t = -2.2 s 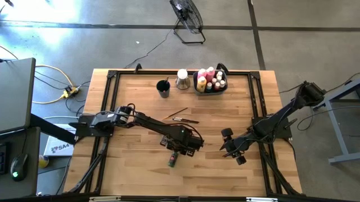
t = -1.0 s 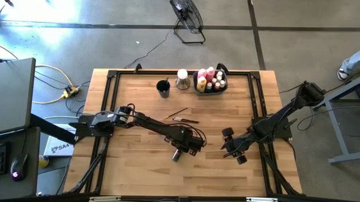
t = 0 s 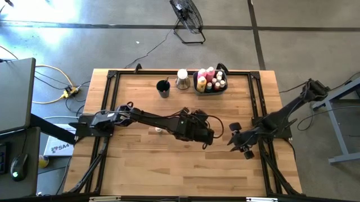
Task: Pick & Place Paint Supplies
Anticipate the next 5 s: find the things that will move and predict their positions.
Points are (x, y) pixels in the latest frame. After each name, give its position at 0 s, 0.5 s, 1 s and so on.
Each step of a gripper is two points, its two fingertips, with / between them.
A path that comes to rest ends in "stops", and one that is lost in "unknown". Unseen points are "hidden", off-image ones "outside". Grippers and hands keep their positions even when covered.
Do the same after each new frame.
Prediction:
green paint bottle with white cap: hidden hidden (202, 123) (199, 129) stops
robot's left gripper: (199, 114)/(203, 118) (200, 112)/(204, 114) (203, 117)/(207, 119) (199, 123)/(203, 125) (196, 124)/(200, 127) (194, 124)/(198, 126) (196, 124)/(200, 126) (195, 124)/(201, 127) (193, 123)/(203, 128) (197, 125)/(208, 132) (198, 124)/(209, 131)

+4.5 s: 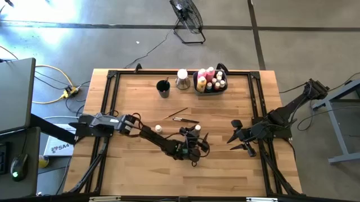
robot's left gripper: (197, 125)/(208, 132) (198, 124)/(209, 131) (198, 119)/(209, 127) (189, 112)/(201, 121) (165, 108)/(178, 117) (155, 97)/(169, 103) (152, 103)/(165, 108) (160, 112)/(172, 117) (187, 127)/(190, 141) (194, 125)/(193, 140) (172, 110)/(173, 126)
robot's right gripper: (230, 149)/(228, 144) (230, 149)/(228, 144) (230, 149)/(228, 144) (230, 149)/(228, 144) (227, 143)/(225, 137) (225, 139)/(224, 133) (223, 135)/(223, 129) stops

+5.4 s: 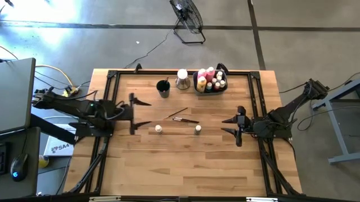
robot's left gripper: (152, 105)/(153, 121) (144, 104)/(145, 119) (144, 106)/(145, 120) (143, 101)/(145, 116) (143, 101)/(145, 116) (143, 102)/(145, 117) stops
robot's right gripper: (221, 128)/(222, 123) (221, 126)/(222, 121) (221, 118)/(223, 113) (215, 107)/(218, 102) (220, 104)/(222, 99) (226, 103)/(226, 97) (223, 93)/(224, 88) (224, 96)/(224, 91) (225, 94)/(225, 89) stops

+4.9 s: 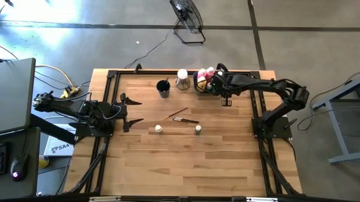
gray basket of paint bottles: (210, 83) (210, 83) (211, 84) (213, 84) (214, 85) (215, 89) (215, 93) stops
robot's right gripper: (225, 92)/(225, 91) (225, 94)/(225, 91) (226, 91)/(226, 90) (226, 94)/(226, 93) (223, 100)/(223, 99) (220, 106)/(220, 105) (216, 109)/(216, 108) (211, 110)/(212, 109) (206, 104)/(206, 104) (216, 99)/(216, 99) (223, 103)/(223, 103)

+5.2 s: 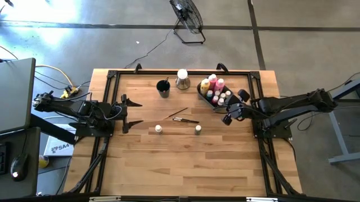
robot's right gripper: (223, 104)/(223, 104) (218, 110)/(218, 110) (225, 108)/(225, 108) (228, 107)/(228, 107) (215, 120)/(215, 120) (210, 126)/(210, 126) (211, 128)/(211, 128) (209, 128)/(209, 128) (207, 131)/(208, 125) (206, 131)/(207, 123) (200, 133)/(201, 125)

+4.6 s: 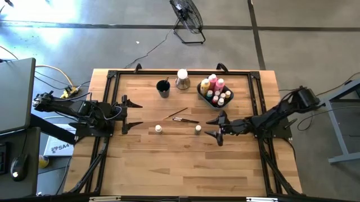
green paint bottle with white cap: (197, 130) (197, 130) (197, 130) (198, 130) (198, 130) (199, 127) (205, 119) (215, 110) (225, 101) (230, 96) (230, 92)
robot's right gripper: (205, 132)/(206, 124) (199, 134)/(200, 125) (196, 132)/(198, 123) (196, 130)/(197, 124) (197, 130)/(197, 127) (196, 129)/(197, 125) (205, 116)/(206, 112) (218, 103)/(220, 100) (224, 98)/(227, 95) (229, 94)/(232, 91) (230, 89)/(234, 86)

